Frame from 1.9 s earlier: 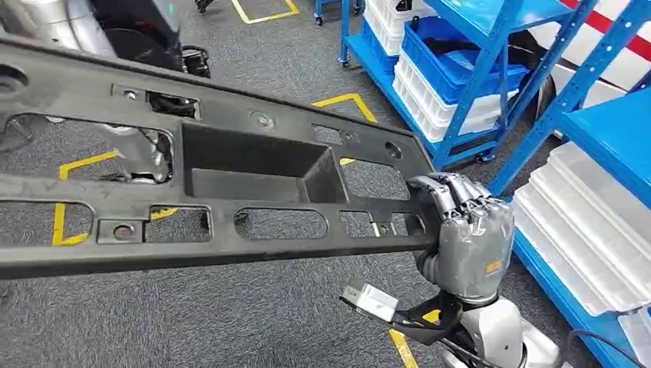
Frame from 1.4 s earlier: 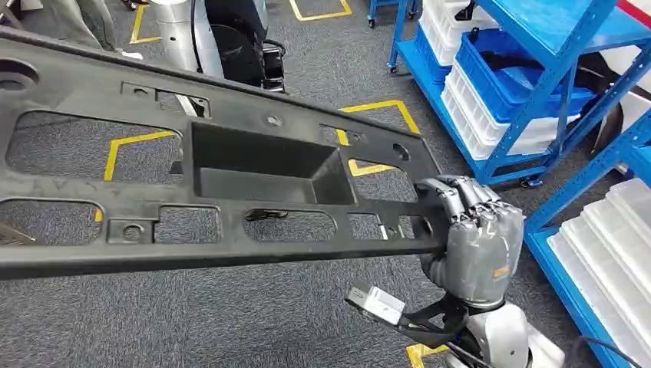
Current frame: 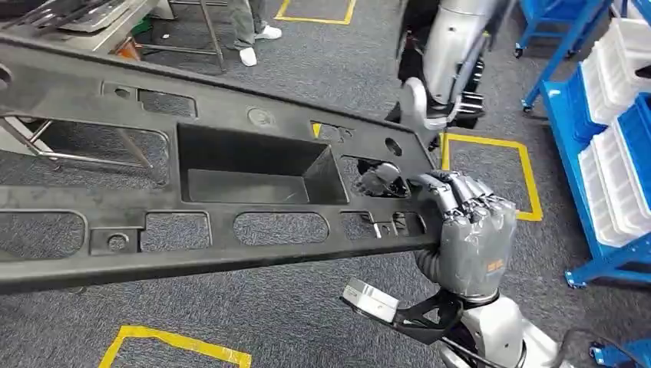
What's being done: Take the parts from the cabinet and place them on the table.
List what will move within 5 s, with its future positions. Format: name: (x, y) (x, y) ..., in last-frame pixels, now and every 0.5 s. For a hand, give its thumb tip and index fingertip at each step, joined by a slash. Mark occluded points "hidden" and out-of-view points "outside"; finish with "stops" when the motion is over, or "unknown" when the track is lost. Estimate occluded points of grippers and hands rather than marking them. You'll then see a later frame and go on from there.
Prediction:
long black plastic panel: (174, 168) (175, 169) (167, 173) (168, 173) (171, 172) (172, 172) (170, 175) (173, 176) (178, 173) (179, 172) (184, 159)

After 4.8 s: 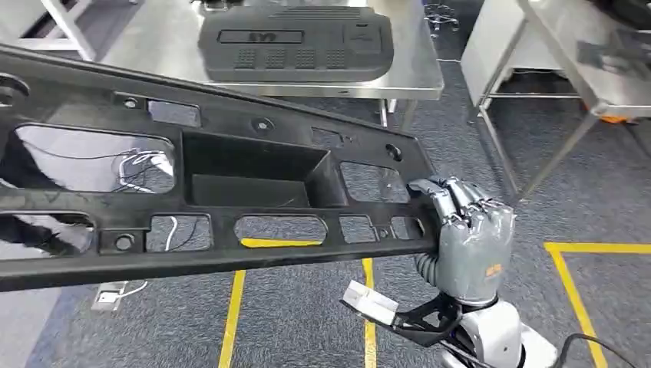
long black plastic panel: (179, 172) (191, 139) (203, 106) (209, 107) (211, 107) (212, 108) (212, 107) (213, 106) (212, 107) (212, 109) (216, 105)
right robot hand: (415, 223)/(409, 185) (416, 219)/(410, 184) (416, 215)/(412, 182) (421, 215)/(417, 183) (424, 216)/(420, 183) (424, 216)/(420, 183) (424, 216)/(420, 183) (424, 216)/(420, 183) (424, 216)/(420, 184) (424, 217)/(420, 185) (429, 218)/(426, 186)

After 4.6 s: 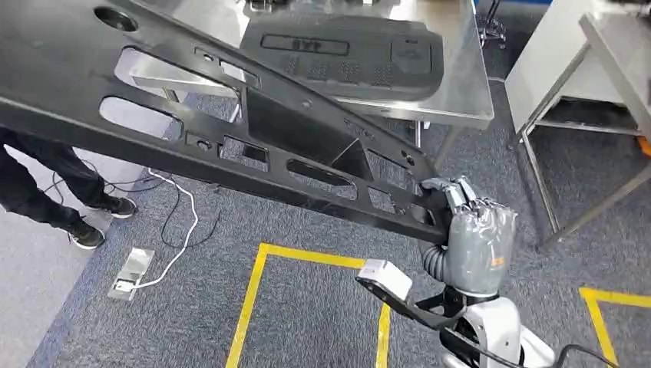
long black plastic panel: (212, 109) (217, 104) (216, 106) (216, 105) (217, 104) (218, 104) (219, 104) (221, 102) (224, 98) (226, 94) (228, 91)

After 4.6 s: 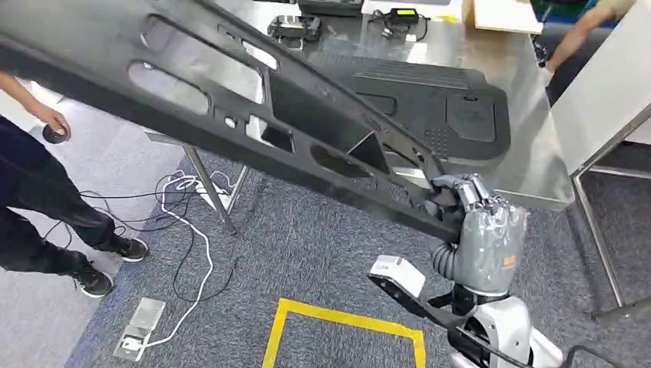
long black plastic panel: (227, 94) (228, 91) (230, 88) (232, 87) (235, 86) stops
human hand on the left: (61, 133)/(69, 137) (58, 136)/(67, 140) (56, 138)/(64, 142) (55, 139)/(63, 143) (56, 140)/(64, 144) (42, 149)/(50, 153) (28, 158)/(36, 162) (17, 165)/(25, 169) outside outside outside

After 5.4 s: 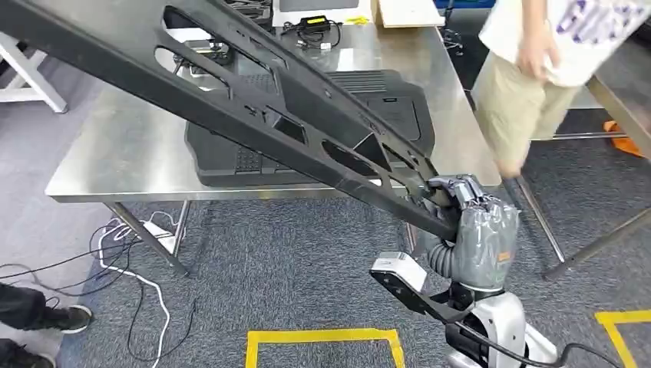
long black plastic panel: (238, 86) (233, 95) (217, 111) (213, 114) (211, 116) stops
robot's right hand: (463, 225) (464, 225) (453, 225) (447, 227) (452, 228) (452, 228) (454, 229) (457, 228) (456, 232) stops

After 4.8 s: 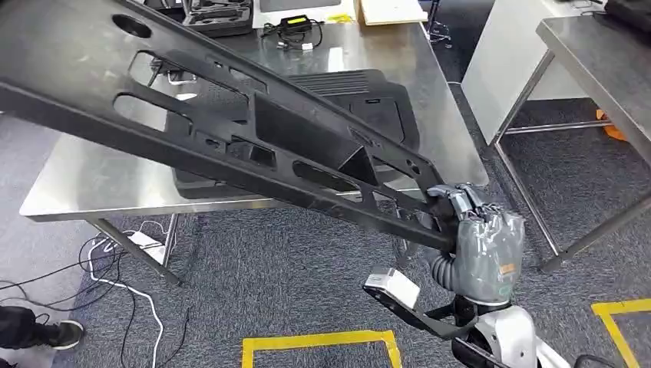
long black plastic panel: (210, 114) (204, 118) (207, 114) (209, 111) (209, 110) (210, 106) (210, 88) (205, 89) (210, 88) stops
right robot hand: (432, 224)/(427, 192) (429, 223)/(423, 191) (431, 223)/(426, 191) (433, 222)/(427, 191) (433, 222)/(428, 190) (435, 219)/(431, 187) (434, 207)/(429, 176) (426, 201)/(420, 171) stops
human hand on the right: outside outside outside outside (470, 89)/(478, 98) (462, 56)/(462, 65) outside outside outside outside outside

